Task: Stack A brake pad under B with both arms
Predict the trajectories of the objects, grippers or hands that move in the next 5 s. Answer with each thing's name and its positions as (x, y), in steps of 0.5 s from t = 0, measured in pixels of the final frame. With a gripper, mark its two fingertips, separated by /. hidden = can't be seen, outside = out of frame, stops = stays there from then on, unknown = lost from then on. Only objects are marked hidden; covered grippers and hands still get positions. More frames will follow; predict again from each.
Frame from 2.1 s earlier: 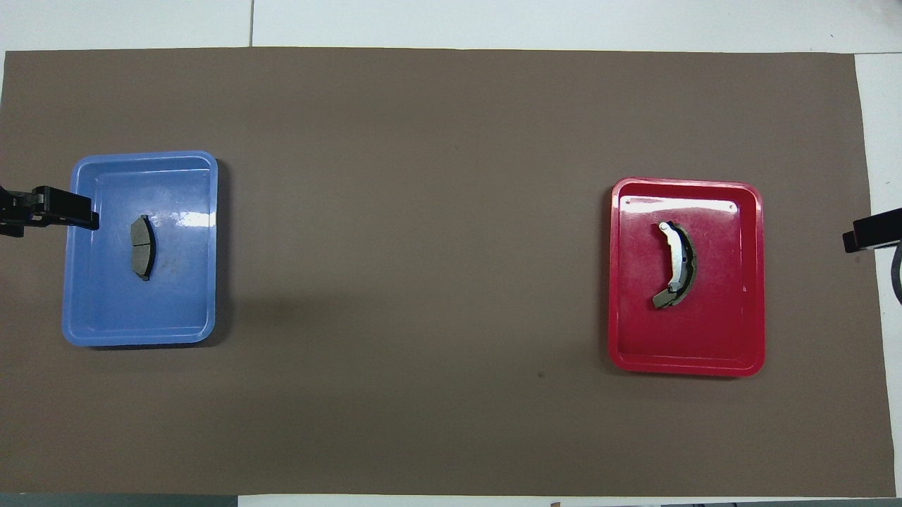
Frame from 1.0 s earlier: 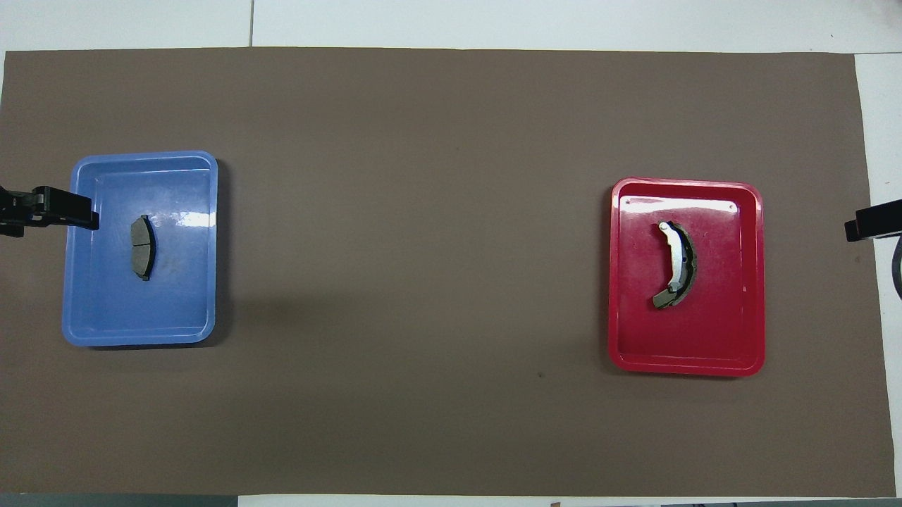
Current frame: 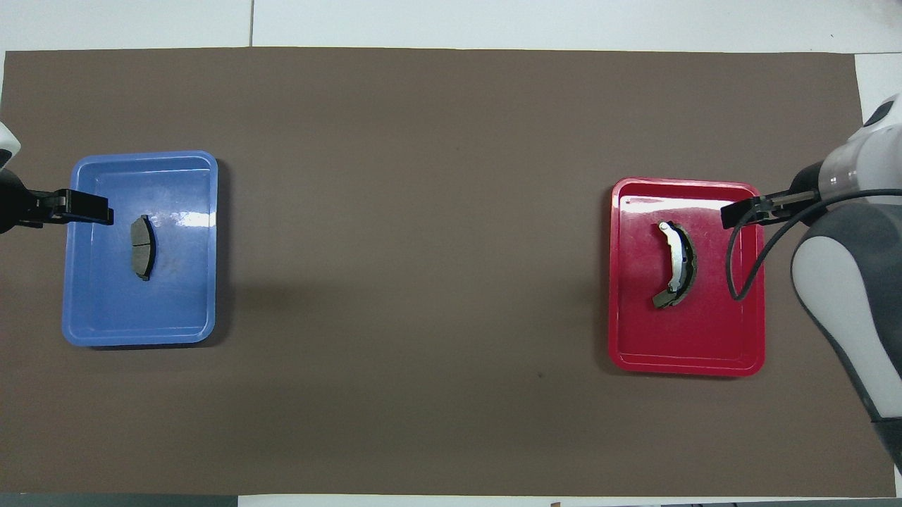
small grey brake pad: (141, 248) (141, 248) (141, 248) (141, 248) (142, 247) (148, 240) (258, 233) (365, 244) (399, 252) stops
curved brake shoe with white rib: (678, 263) (678, 263) (678, 263) (678, 263) (678, 263) (677, 263) (686, 241) (706, 220) (714, 213) (684, 208) (547, 226)
robot's left gripper: (100, 214)/(32, 218) (119, 230)/(63, 232) (146, 233)/(99, 235) (155, 236)/(117, 239) (152, 239)/(122, 242) (153, 233)/(131, 235) (265, 220)/(244, 222) (376, 235)/(356, 237) (410, 242)/(387, 244) (370, 213)/(319, 222) (224, 202)/(165, 209)
robot's right gripper: (793, 210)/(729, 219) (732, 225)/(679, 232) (714, 251)/(664, 256) (706, 258)/(660, 263) (699, 260)/(662, 263) (691, 260)/(669, 262) (701, 238)/(678, 241) (721, 214)/(696, 217) (730, 210)/(704, 212) (716, 207)/(690, 210) (558, 222)/(532, 225)

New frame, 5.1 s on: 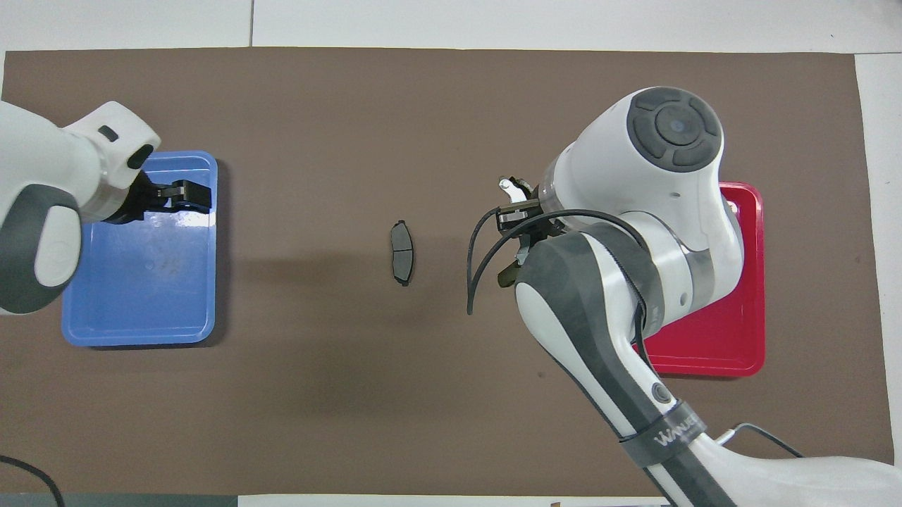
curved brake shoe with white rib: (521, 230) hidden hidden hidden hidden hidden hidden (406, 259) stops
robot's left gripper: (198, 203)/(137, 210) (83, 212)/(12, 218) (61, 216)/outside stops
robot's right gripper: (543, 226)/(516, 229) (443, 241)/(419, 244) (422, 245)/(399, 247) (422, 250)/(400, 252) (425, 252)/(403, 255) (425, 252)/(403, 255) (432, 252)/(388, 257) (504, 214)/(447, 214) (763, 193)/(691, 192) (898, 207)/(819, 211) outside/(827, 232)

